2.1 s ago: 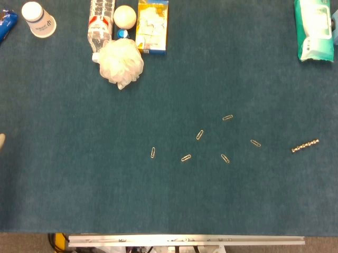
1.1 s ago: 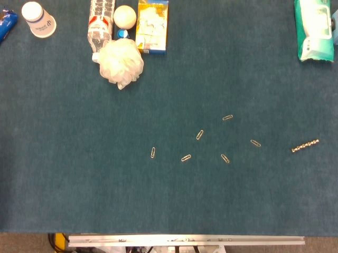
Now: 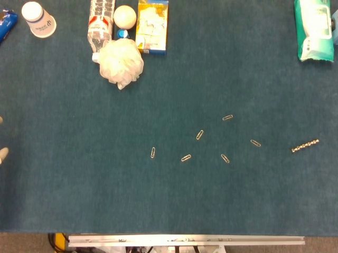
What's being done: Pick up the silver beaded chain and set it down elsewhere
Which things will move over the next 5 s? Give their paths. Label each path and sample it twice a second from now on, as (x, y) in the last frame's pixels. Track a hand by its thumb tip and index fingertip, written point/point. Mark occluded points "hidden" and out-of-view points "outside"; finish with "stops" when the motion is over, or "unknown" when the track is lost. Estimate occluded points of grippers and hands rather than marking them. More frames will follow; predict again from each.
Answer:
right robot hand: outside outside (337, 148)/(337, 123) (335, 148)/(333, 126) (330, 149)/(326, 132) (322, 148)/(318, 136) (317, 147)/(313, 138) (316, 146)/(313, 138) (315, 146)/(312, 138) stops

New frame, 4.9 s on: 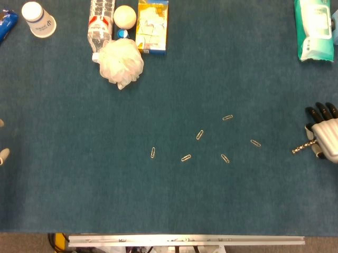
silver beaded chain: (305, 145) (303, 145) (299, 145) (292, 143) (280, 136) (269, 134) (263, 131) (257, 118) (245, 111) (237, 116) (234, 136)
metal paper clip: (256, 143) (256, 143) (256, 143) (256, 143) (256, 143) (255, 142) (252, 138) (246, 124) (234, 117) (227, 123) (226, 143)
metal paper clip: (228, 118) (228, 118) (228, 118) (228, 118) (228, 118) (228, 118) (228, 118) (228, 118) (230, 119) (226, 126) (224, 146)
right robot hand: (313, 145)/(311, 139) (312, 145)/(310, 139) (309, 144)/(307, 138) (303, 141)/(300, 135) (289, 136)/(287, 130) (278, 134)/(275, 128) (273, 130)/(269, 125) (266, 117)/(263, 112) (253, 109)/(250, 104) (245, 114)/(242, 108) (242, 134)/(238, 129)

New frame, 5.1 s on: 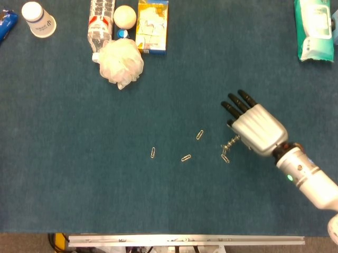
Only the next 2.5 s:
silver beaded chain: (233, 141) (233, 149) (239, 144) (256, 132) (277, 123) (284, 121)
metal paper clip: (226, 148) (226, 155) (231, 151) (246, 138) (265, 128) (275, 132)
metal paper clip: (224, 151) (225, 159) (230, 155) (245, 142) (263, 132) (275, 133)
metal paper clip: (225, 159) (225, 158) (231, 152) (246, 139) (265, 129) (275, 132)
right robot hand: (241, 139)/(238, 134) (241, 146)/(237, 142) (247, 143)/(243, 138) (265, 132)/(262, 126) (285, 123)/(283, 117) (302, 125)/(291, 90)

